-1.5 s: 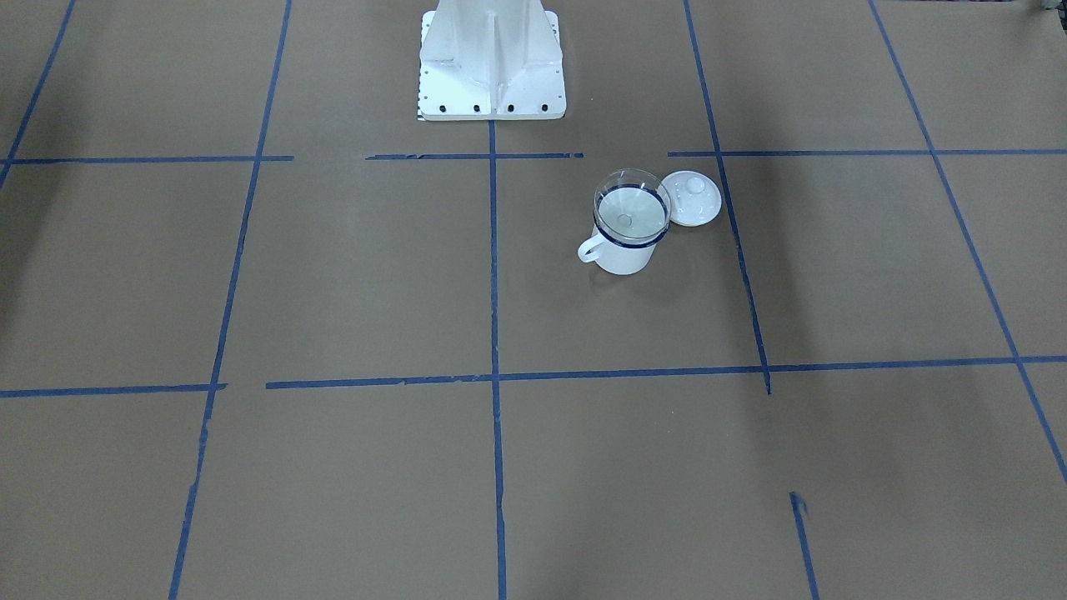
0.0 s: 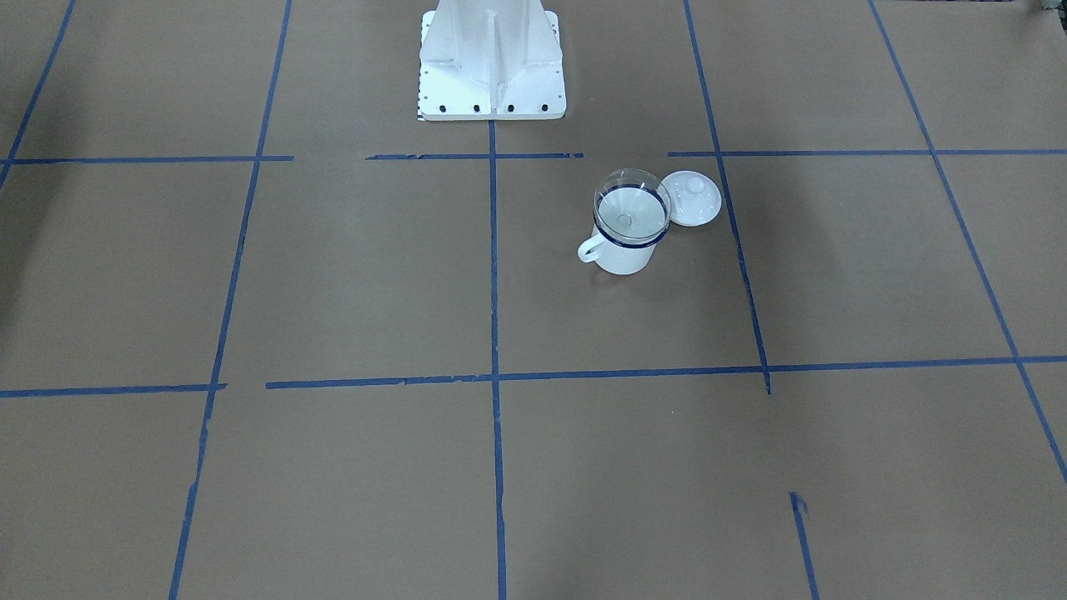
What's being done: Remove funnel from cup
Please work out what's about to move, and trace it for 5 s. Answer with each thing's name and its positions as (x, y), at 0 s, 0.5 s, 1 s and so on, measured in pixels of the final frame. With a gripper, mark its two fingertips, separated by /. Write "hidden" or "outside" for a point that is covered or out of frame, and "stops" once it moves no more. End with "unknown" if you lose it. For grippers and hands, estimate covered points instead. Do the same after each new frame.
clear funnel: (632, 207) (632, 207) (632, 207) (632, 207) (632, 208) (632, 208) (633, 207) (648, 183) (671, 236) (694, 365) (706, 427)
robot's left gripper: outside outside/(1055, 274) (900, 290)/(835, 290) (705, 246)/(641, 254) (627, 218)/(571, 225) (602, 217)/(579, 221) (595, 215)/(593, 215) (608, 168)/(606, 168) (632, 212)/(630, 212) (673, 359)/(672, 360) (736, 468)/(736, 469)

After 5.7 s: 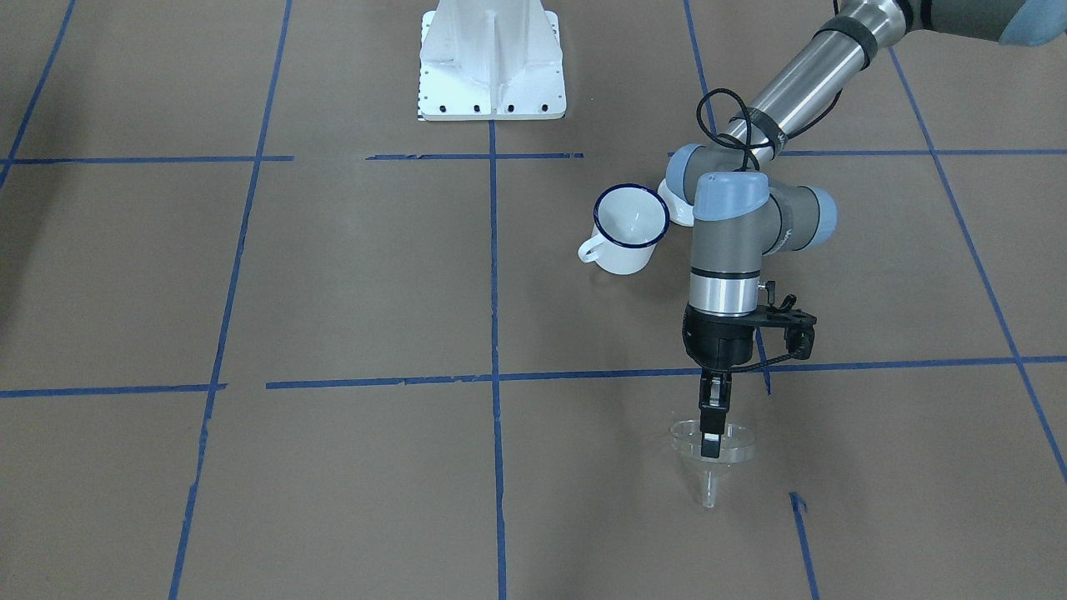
robot's left gripper: (711, 455)/(710, 459) (715, 425)/(701, 448) (776, 324)/(735, 328) (808, 237)/(757, 227) (799, 195)/(748, 191) (757, 198)/(705, 199) (724, 193)/(673, 195) (718, 192)/(670, 194) (717, 191)/(669, 193) (713, 191)/(670, 192) (708, 192)/(680, 193)

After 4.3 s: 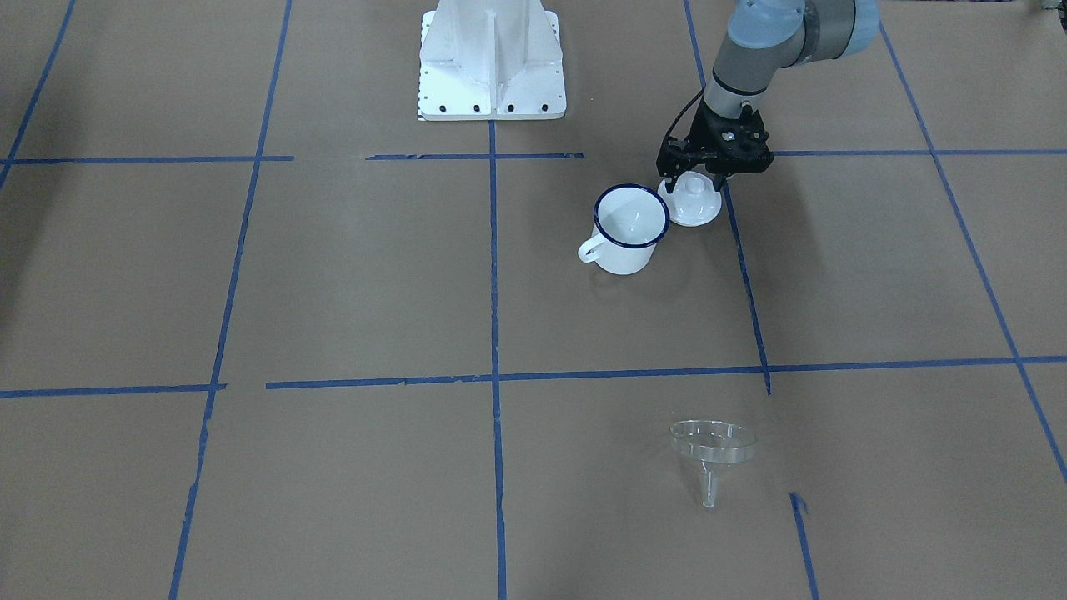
white round lid: (690, 198) (691, 199) (691, 199) (692, 200) (683, 184) (675, 167) (666, 150) (636, 172) (632, 193) (636, 205) (640, 216)
robot's left gripper: (714, 190)/(669, 192) (706, 192)/(677, 193) (708, 192)/(683, 193) (705, 193)/(686, 194) (705, 189)/(685, 190) (713, 160)/(692, 161) (688, 137)/(664, 138) (648, 161)/(625, 162) (648, 184)/(624, 185) (661, 202)/(637, 203) (655, 206)/(632, 207)

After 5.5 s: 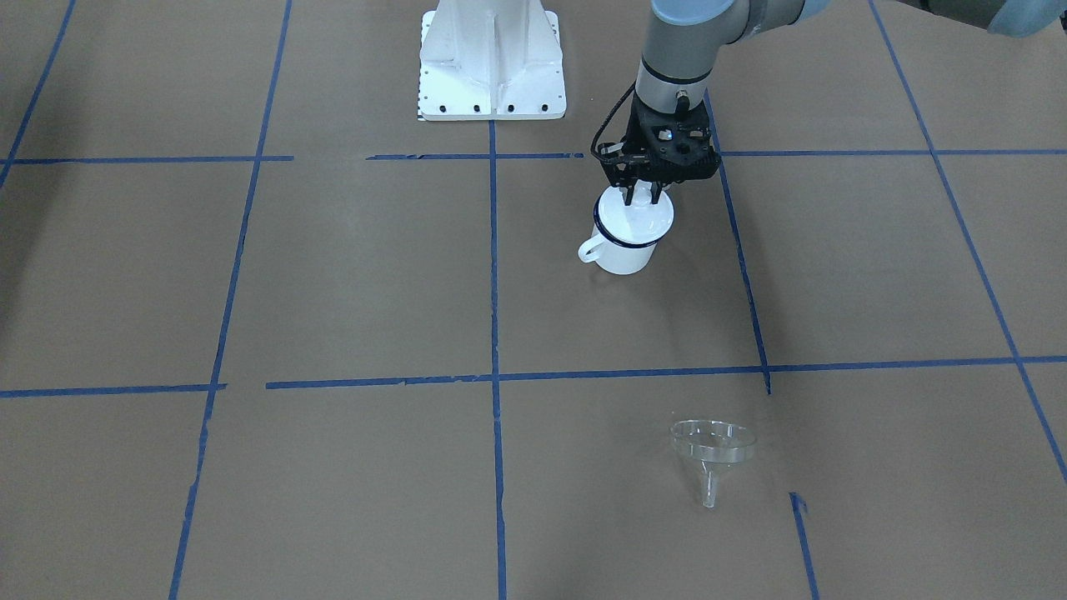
robot's left gripper: (651, 202)/(628, 204) (651, 203)/(628, 205) (651, 206)/(628, 207) (649, 206)/(626, 207) (650, 206)/(627, 207) (648, 204)/(625, 205) (665, 193)/(605, 194) (714, 186)/(650, 180) (923, 219)/(854, 207) outside/(1020, 213) outside

